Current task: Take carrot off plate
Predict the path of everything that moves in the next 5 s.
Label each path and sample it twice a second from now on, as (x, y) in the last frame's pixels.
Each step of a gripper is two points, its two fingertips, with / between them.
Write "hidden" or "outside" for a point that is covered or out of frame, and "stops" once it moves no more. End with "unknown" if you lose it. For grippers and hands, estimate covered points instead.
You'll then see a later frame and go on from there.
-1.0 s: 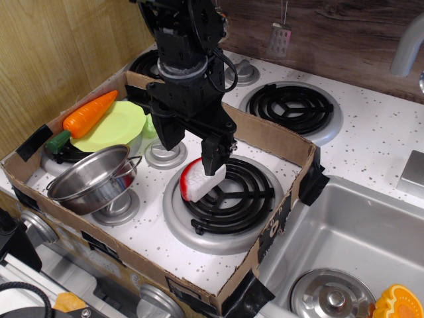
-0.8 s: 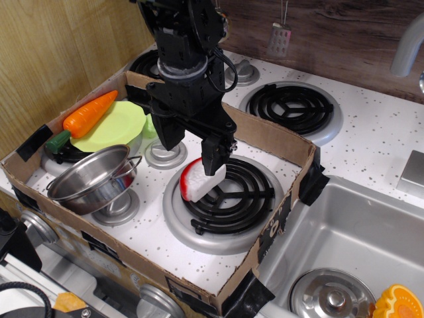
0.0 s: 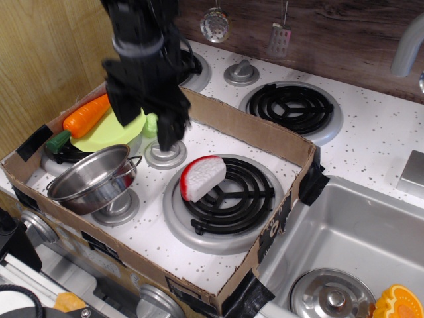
orange toy carrot: (83, 120) (83, 120) (83, 120) (84, 120) (84, 119) (87, 118) (86, 118) (78, 91) (111, 99) (174, 123) (211, 156)
black robot gripper: (125, 125)/(166, 149) (98, 107)/(134, 132) (81, 107)/(116, 130) (72, 112)/(106, 133) (64, 121)/(96, 139) (67, 126)/(95, 142) (66, 129)/(89, 140) (57, 103)/(84, 115) (89, 113)/(121, 125) (150, 136)/(185, 148) (187, 168)/(218, 185)

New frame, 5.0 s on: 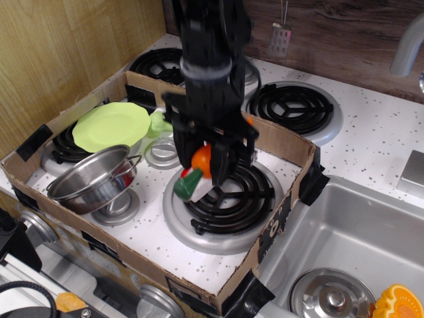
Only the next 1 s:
orange toy carrot: (211, 156) (217, 175) (230, 189)
red and white toy sushi: (202, 178) (202, 176) (203, 167)
black robot gripper: (187, 168)/(218, 185) (195, 188)/(223, 203) (207, 203)/(238, 219)

